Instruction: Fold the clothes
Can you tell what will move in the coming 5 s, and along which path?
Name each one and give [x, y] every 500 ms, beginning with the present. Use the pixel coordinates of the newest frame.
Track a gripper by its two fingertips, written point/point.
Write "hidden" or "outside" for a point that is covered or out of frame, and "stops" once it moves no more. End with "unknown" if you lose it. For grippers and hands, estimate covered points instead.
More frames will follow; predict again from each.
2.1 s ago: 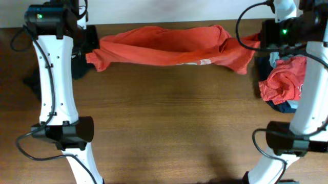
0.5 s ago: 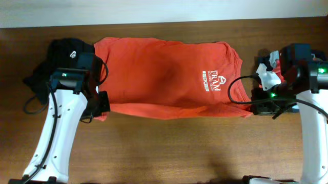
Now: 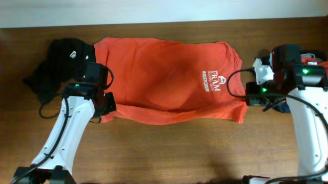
robot's left gripper: [103, 111]/[103, 111] [98, 99]/[98, 99] [98, 99]/[98, 99] [99, 99]/[99, 99] [100, 92]/[100, 92] [99, 97]/[99, 97] [88, 100]/[110, 92] [87, 83]/[110, 77] [90, 35]/[114, 31] [95, 34]/[116, 32] [93, 48]/[106, 46]
robot's right gripper: [246, 99]/[247, 99] [239, 93]/[239, 93] [241, 86]/[241, 86] [238, 86]/[238, 86] [238, 84]/[238, 84] [238, 84]/[238, 84] [228, 80]/[248, 81] [233, 57]/[256, 57] [234, 38]/[256, 36] [225, 43]/[246, 40] [225, 43]/[246, 40]

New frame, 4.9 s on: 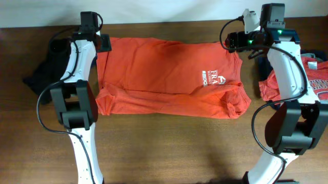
robot's left gripper: [91, 47]/[107, 45] [97, 52]/[108, 50] [99, 49]/[106, 48] [100, 38]/[102, 38] [91, 44]/[102, 42] [94, 45]/[103, 44] [95, 45]/[104, 43] [99, 45]/[101, 45] [101, 37]/[101, 37] [111, 33]/[111, 33] [111, 34]/[111, 34]
robot's right gripper: [225, 43]/[246, 40] [225, 43]/[246, 40] [225, 43]/[246, 40] [225, 43]/[246, 40] [225, 43]/[246, 40] [225, 43]/[246, 40] [225, 44]/[246, 41] [225, 44]/[246, 41] [226, 43]/[246, 40] [220, 40]/[239, 37] [219, 44]/[230, 43]

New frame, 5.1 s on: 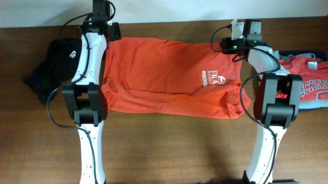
robot's left gripper: [111, 34]/[111, 34] [111, 34]/[111, 34] [111, 34]/[111, 34] [111, 34]/[111, 34] [111, 34]/[111, 34] [111, 34]/[111, 34] [111, 34]/[111, 34] [111, 32]/[111, 32] [103, 31]/[103, 31] [103, 37]/[103, 37] [100, 41]/[100, 41]
robot's right gripper: [221, 44]/[227, 43] [219, 44]/[230, 43] [220, 47]/[228, 47] [228, 42]/[229, 42] [224, 42]/[233, 42] [224, 43]/[233, 43] [224, 46]/[230, 46] [229, 38]/[229, 38] [243, 38]/[243, 38] [240, 49]/[240, 49] [249, 57]/[249, 57]

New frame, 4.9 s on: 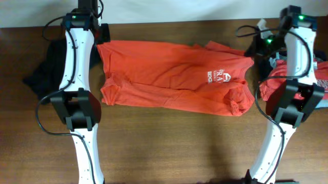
orange-red T-shirt: [176, 77] [177, 81] [178, 84] [178, 84] [178, 84] [178, 84] [178, 84] [178, 84] [178, 84] [180, 82] [184, 77]
robot's left gripper: [100, 39]/[100, 39] [96, 45]/[96, 45] [100, 59]/[100, 59] [101, 60]/[101, 60] [101, 60]/[101, 60] [101, 59]/[101, 59] [101, 59]/[101, 59] [101, 59]/[101, 59] [101, 59]/[101, 59] [101, 59]/[101, 59] [100, 56]/[100, 56]
robot's right gripper: [245, 55]/[245, 55] [253, 61]/[253, 61] [248, 78]/[248, 78] [248, 79]/[250, 80] [253, 40]/[263, 42] [213, 43]/[224, 41] [211, 50]/[223, 48] [211, 52]/[220, 50] [215, 51]/[215, 51] [218, 32]/[218, 32] [223, 9]/[224, 9]

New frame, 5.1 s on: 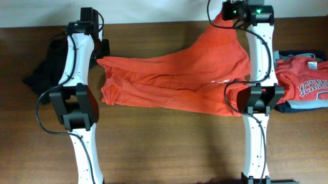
orange-red T-shirt: [184, 76] [184, 74] [181, 77] [177, 83] [177, 84] [177, 85] [178, 86] stops
robot's left gripper: [100, 56]/[100, 56] [100, 56]/[100, 56] [100, 56]/[100, 56] [100, 55]/[100, 55] [100, 56]/[100, 56] [100, 58]/[100, 58] [99, 51]/[99, 51] [105, 71]/[105, 71] [95, 77]/[117, 82] [96, 66]/[118, 68] [103, 73]/[123, 73]
robot's right gripper: [225, 5]/[225, 5] outside [240, 32]/[240, 32] [238, 54]/[238, 54] [235, 72]/[235, 72] [237, 88]/[238, 88] [236, 89]/[236, 89] [236, 89]/[236, 89] [235, 88]/[244, 90] [233, 72]/[244, 74] [233, 71]/[244, 74]

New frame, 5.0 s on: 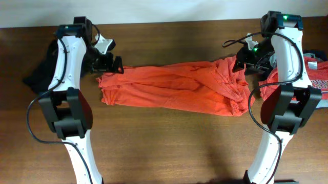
orange-red T-shirt: [180, 87] [180, 87] [179, 87] [178, 86] [168, 86] [158, 85] [169, 85] [174, 85] stops
robot's left gripper: [103, 73]/[123, 73] [98, 83]/[119, 81] [104, 89]/[119, 86] [115, 84]/[116, 84] [91, 89]/[92, 89] [92, 78]/[93, 78] [127, 70]/[128, 70] [144, 74]/[145, 74] [140, 77]/[161, 82] [143, 88]/[156, 91] [166, 93]/[174, 96]

